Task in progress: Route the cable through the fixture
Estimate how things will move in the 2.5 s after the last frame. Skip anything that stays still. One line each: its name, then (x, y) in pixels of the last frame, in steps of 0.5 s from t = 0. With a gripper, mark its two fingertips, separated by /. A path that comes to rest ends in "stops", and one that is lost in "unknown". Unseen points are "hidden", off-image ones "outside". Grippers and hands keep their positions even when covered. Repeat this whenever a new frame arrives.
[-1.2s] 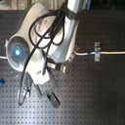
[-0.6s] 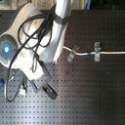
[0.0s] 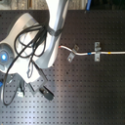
white cable with colored bands: (65, 47) (65, 48) (65, 47) (65, 48) (64, 51) (64, 51)
robot's right gripper: (31, 59)/(31, 58) (27, 57)/(26, 56) (25, 58)/(25, 57) (26, 59)/(25, 58) (23, 59)/(23, 58) (24, 61)/(24, 60)

